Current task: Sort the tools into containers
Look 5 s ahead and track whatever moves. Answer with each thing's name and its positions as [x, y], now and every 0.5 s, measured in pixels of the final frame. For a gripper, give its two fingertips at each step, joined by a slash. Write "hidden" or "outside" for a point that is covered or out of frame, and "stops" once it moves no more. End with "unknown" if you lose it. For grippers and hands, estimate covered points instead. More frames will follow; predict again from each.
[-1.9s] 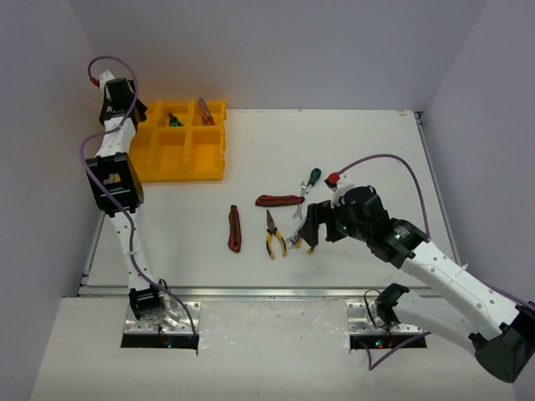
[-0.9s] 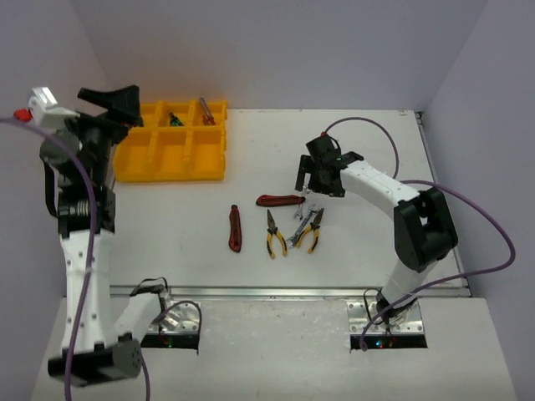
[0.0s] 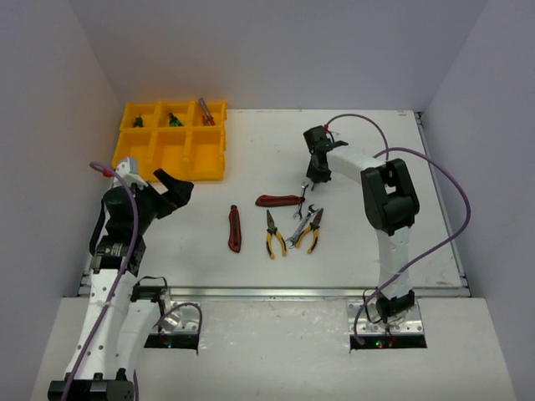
stubby green screwdriver: [316, 177] hidden hidden hidden hidden hidden hidden [147, 119] stops
robot's left gripper: [167, 194]/[191, 185] [214, 188]/[227, 186] [259, 184]/[267, 190] [273, 195]/[275, 197] [226, 147]/[233, 145] [115, 88]/[120, 83] [129, 108]/[136, 104] [110, 97]/[129, 76] [141, 148]/[167, 138] [155, 192]/[182, 184] [159, 192]/[186, 186]
robot's right gripper: [315, 178]/[319, 180] [286, 183]/[290, 182] [261, 215]/[262, 211] [263, 211]/[264, 208] [291, 196]/[318, 194] [302, 203]/[330, 202] [295, 209]/[322, 207] [289, 206]/[317, 204] [302, 217]/[323, 220] [308, 214]/[321, 216] [284, 195]/[304, 200]

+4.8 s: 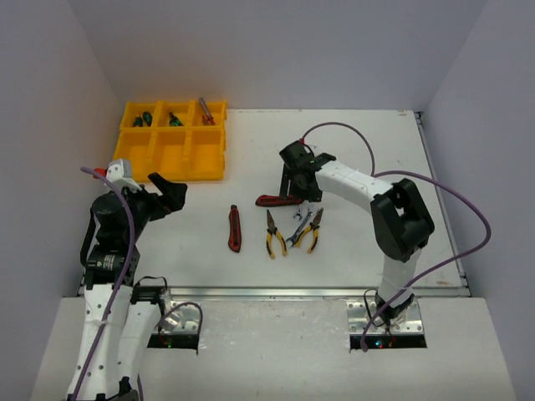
red utility knife: [235, 229] [236, 229] [237, 229] [238, 225] [242, 217] [239, 211] [178, 174] [117, 136] [136, 154] stops
robot's left gripper: [158, 192]/[185, 186] [160, 192]/[187, 186] [158, 191]/[186, 186] [166, 192]/[192, 187] [223, 204]/[234, 205] [242, 201]/[243, 201] [168, 153]/[170, 152] [103, 125]/[106, 123] [118, 146]/[137, 136] [128, 113]/[155, 96] [159, 194]/[186, 186]
robot's right gripper: [288, 197]/[309, 200] [236, 203]/[260, 202] [230, 230]/[245, 227] [241, 235]/[248, 233] [238, 222]/[243, 218] [238, 218]/[246, 212] [285, 204]/[314, 198] [290, 217]/[317, 211] [286, 224]/[313, 217] [276, 210]/[305, 212] [263, 192]/[282, 207]

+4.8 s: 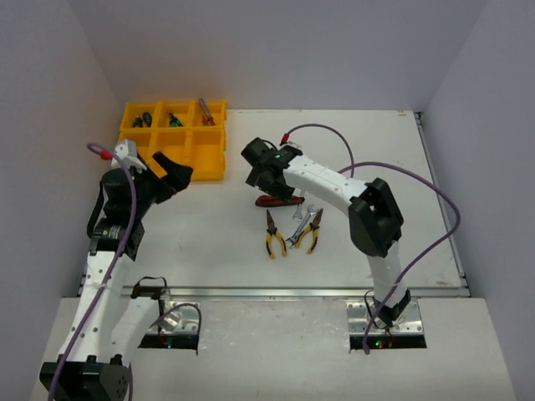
red utility knife: [279, 200] [278, 200] [277, 200] [272, 191] [269, 174] [265, 187] [260, 204] [180, 148] [113, 139] [120, 142] [133, 145]
robot's left gripper: [164, 178]/[189, 168] [161, 191]/[188, 186] [164, 193]/[191, 189] [164, 193]/[191, 189] [179, 191]/[203, 188] [240, 189]/[253, 189] [254, 188]/[256, 188] [159, 134]/[161, 132] [93, 127]/[96, 125] [117, 136]/[119, 135] [122, 133]/[125, 132]
robot's right gripper: [259, 185]/[281, 197] [268, 190]/[285, 208] [273, 195]/[282, 206] [267, 188]/[272, 194] [265, 171]/[273, 173] [249, 209]/[255, 204] [250, 211]/[265, 198] [292, 213]/[319, 203] [289, 219]/[315, 209] stops

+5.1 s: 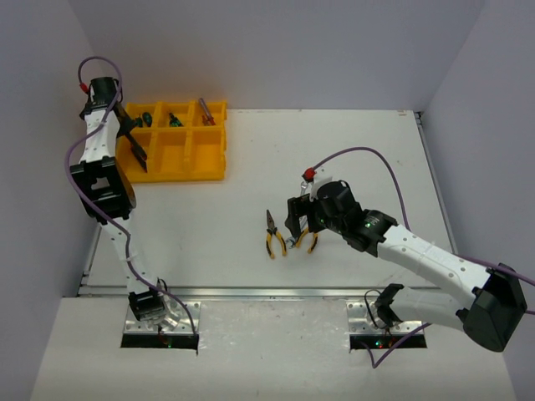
yellow-handled pliers: [312, 231] [312, 231] [312, 231] [312, 231] [312, 231] [312, 231] [312, 232] [311, 232] [302, 229] [282, 227] [273, 227]
robot's left gripper: [123, 132]/[125, 131] [123, 134]/[126, 133] [117, 144]/[141, 131] [106, 142]/[133, 122] [147, 200]/[176, 189] [157, 195]/[186, 187] [161, 195]/[189, 188] [164, 195]/[192, 188] [198, 196]/[219, 192] [266, 197]/[281, 195] [279, 196]/[279, 196]
robot's right gripper: [286, 222]/[312, 212] [286, 221]/[311, 211] [285, 221]/[311, 211] [286, 209]/[315, 209] [303, 229]/[328, 233] [309, 241]/[325, 243] [314, 241]/[319, 242] [320, 244]/[321, 244] [319, 236]/[320, 236] [283, 233]/[284, 233] [279, 234]/[280, 233]

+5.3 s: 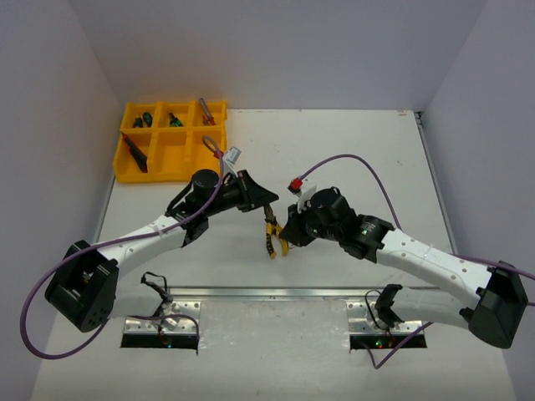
yellow-handled pliers: [273, 228] [222, 180] [179, 146] [166, 143] [170, 152] stops
yellow-handled pliers: [274, 235] [274, 235] [274, 235] [274, 235] [274, 235] [274, 235] [274, 235] [269, 234] [262, 233] [258, 226] [213, 182]
robot's left gripper: [277, 197]/[278, 197] [250, 173]/[251, 173] [145, 118]/[146, 118] [156, 123]/[157, 123] [150, 128]/[169, 117] [117, 116]/[146, 101] [159, 199]/[186, 190] [168, 193]/[193, 187] [236, 219]/[249, 215] [264, 213]/[265, 213] [219, 166]/[219, 166]
robot's right gripper: [281, 233]/[282, 233] [277, 226]/[302, 215] [290, 225]/[316, 214] [289, 229]/[314, 217] [284, 233]/[309, 220] [277, 233]/[294, 226] [277, 239]/[285, 235] [276, 237]/[276, 236] [265, 235]/[266, 234] [263, 232]/[263, 231] [274, 226]/[300, 212]

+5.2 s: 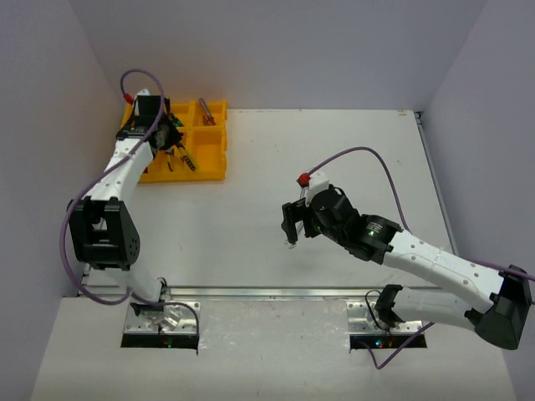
yellow-handled pliers: [183, 154] [176, 153] [169, 152] stops
robot's left gripper: [174, 138]/[175, 138] [154, 126]/[155, 126] [161, 137]/[162, 137] [147, 119]/[172, 106] [139, 170]/[169, 160] [156, 196]/[183, 188] [157, 195]/[184, 188] [158, 195]/[185, 188] stops
robot's right gripper: [283, 225]/[310, 212] [285, 228]/[312, 215] [285, 230]/[311, 217] [286, 229]/[313, 218] [297, 219]/[324, 222] [296, 223]/[312, 226] [300, 222]/[311, 227] [305, 224]/[311, 226] [299, 221]/[307, 226] [298, 227]/[305, 231] [300, 230]/[305, 234]

